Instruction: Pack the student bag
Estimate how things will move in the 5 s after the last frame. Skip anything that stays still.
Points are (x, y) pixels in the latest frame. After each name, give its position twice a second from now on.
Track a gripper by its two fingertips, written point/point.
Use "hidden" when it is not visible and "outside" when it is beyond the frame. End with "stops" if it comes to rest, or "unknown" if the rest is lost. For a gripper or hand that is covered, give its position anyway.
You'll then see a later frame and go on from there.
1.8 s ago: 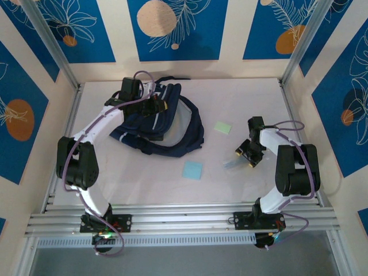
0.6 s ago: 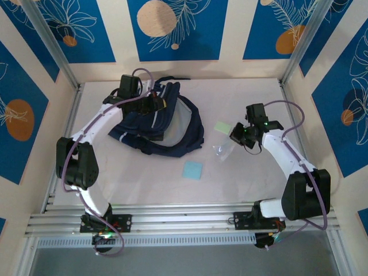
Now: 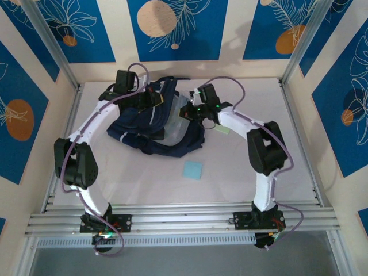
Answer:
clear plastic ruler pouch: (178, 117) (163, 112) hidden hidden hidden hidden hidden hidden hidden hidden hidden
left gripper: (163, 102)/(161, 95) (162, 99)/(160, 93) (162, 97)/(160, 91) (163, 97)/(161, 91) (163, 99)/(161, 92) (161, 101)/(158, 92) (147, 114)/(148, 102) (124, 135)/(132, 120) (123, 140)/(132, 125) (124, 135)/(130, 125) (127, 136)/(131, 128)
right gripper: (183, 118)/(179, 115) (170, 114)/(168, 110) (170, 115)/(171, 104) (167, 122)/(171, 109) (171, 130)/(173, 118) (189, 134)/(181, 125) (188, 141)/(176, 135) (174, 150)/(164, 147) (172, 150)/(162, 147) (173, 147)/(164, 145) (179, 136)/(171, 135)

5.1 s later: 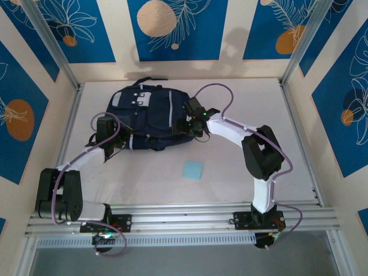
left gripper: (128, 136)/(132, 129) (129, 137)/(133, 130) (129, 137)/(133, 131) (129, 137)/(133, 131) (130, 136)/(134, 130) (131, 134)/(135, 128) (127, 136)/(134, 124) (124, 139)/(133, 121) (132, 148)/(141, 133) (139, 140)/(144, 135) (138, 138)/(142, 133)
right gripper: (180, 134)/(173, 132) (161, 141)/(154, 138) (150, 146)/(144, 143) (150, 148)/(145, 146) (164, 145)/(160, 143) (187, 139)/(184, 137) (171, 140)/(166, 140) (154, 141)/(147, 143) (151, 148)/(147, 147) (173, 146)/(169, 145) (187, 138)/(184, 138)

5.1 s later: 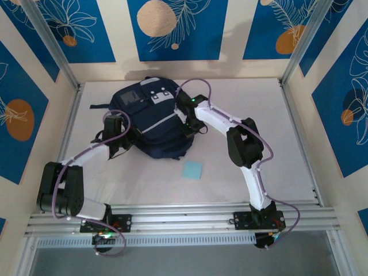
navy blue backpack: (152, 117) (163, 120) stops
left gripper: (137, 137)/(141, 133) (127, 121)/(137, 110) (123, 144)/(135, 128) (124, 158)/(135, 145) (132, 153)/(136, 148) (132, 152)/(137, 146) (131, 151)/(135, 147) (131, 151)/(135, 146) stops
right gripper: (190, 137)/(187, 136) (159, 157)/(155, 155) (148, 153)/(144, 151) (149, 153)/(145, 151) (170, 155)/(166, 154) (190, 132)/(186, 131) (194, 134)/(189, 133) (181, 130)/(172, 129) (176, 134)/(163, 130) (173, 139)/(161, 136) (171, 138)/(161, 134)

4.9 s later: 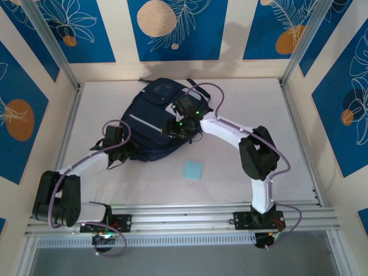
left gripper: (134, 151)/(138, 146) (135, 150)/(139, 146) (135, 150)/(139, 146) (131, 154)/(140, 144) (137, 154)/(145, 142) (157, 149)/(161, 141) (166, 149)/(168, 142) (165, 151)/(167, 144) (166, 147)/(169, 141) (165, 147)/(167, 141) (164, 145)/(166, 138)
right gripper: (171, 137)/(162, 133) (169, 142)/(157, 139) (167, 147)/(152, 144) (178, 139)/(164, 135) (178, 135)/(168, 130) (174, 131)/(170, 128) (174, 130)/(171, 127) (175, 129)/(172, 126) (175, 126)/(173, 123) (179, 125)/(177, 122) (179, 119)/(176, 116)

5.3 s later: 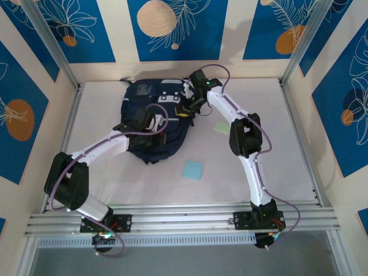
left gripper: (163, 143)/(165, 136) (164, 145)/(166, 139) (165, 148)/(166, 142) (158, 148)/(160, 141) (146, 145)/(148, 139) (135, 143)/(136, 137) (129, 135)/(129, 127) (142, 139)/(138, 129) (149, 140)/(146, 129) stops
right gripper: (179, 115)/(175, 112) (182, 128)/(179, 125) (186, 140)/(182, 137) (189, 141)/(185, 138) (192, 134)/(188, 132) (195, 127)/(191, 126) (197, 129)/(188, 127) (200, 147)/(178, 146) (207, 169)/(178, 168) (209, 175)/(180, 170) (208, 174)/(180, 170)

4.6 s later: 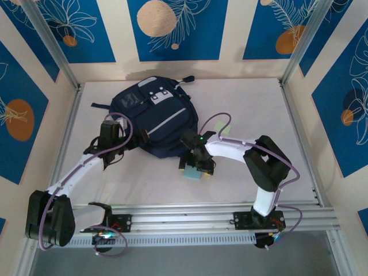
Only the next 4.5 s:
blue sticky note pad: (193, 170) (193, 170) (195, 171) (205, 163) (215, 155) (215, 146) (201, 134) (187, 122) (184, 121) (182, 120)
left gripper: (149, 140)/(145, 130) (149, 140)/(145, 130) (149, 140)/(145, 130) (158, 139)/(157, 131) (168, 139)/(168, 131) (173, 135)/(175, 129) (172, 128)/(173, 122) (170, 121)/(171, 115) (170, 120)/(171, 114) (170, 118)/(171, 112)
right gripper: (208, 175)/(181, 170) (208, 174)/(179, 170) (205, 173)/(184, 171) (213, 165)/(195, 162) (220, 157)/(207, 153) (220, 147)/(208, 143) (207, 136)/(194, 131) (194, 125)/(180, 119) (194, 126)/(179, 117) (194, 126)/(178, 116)

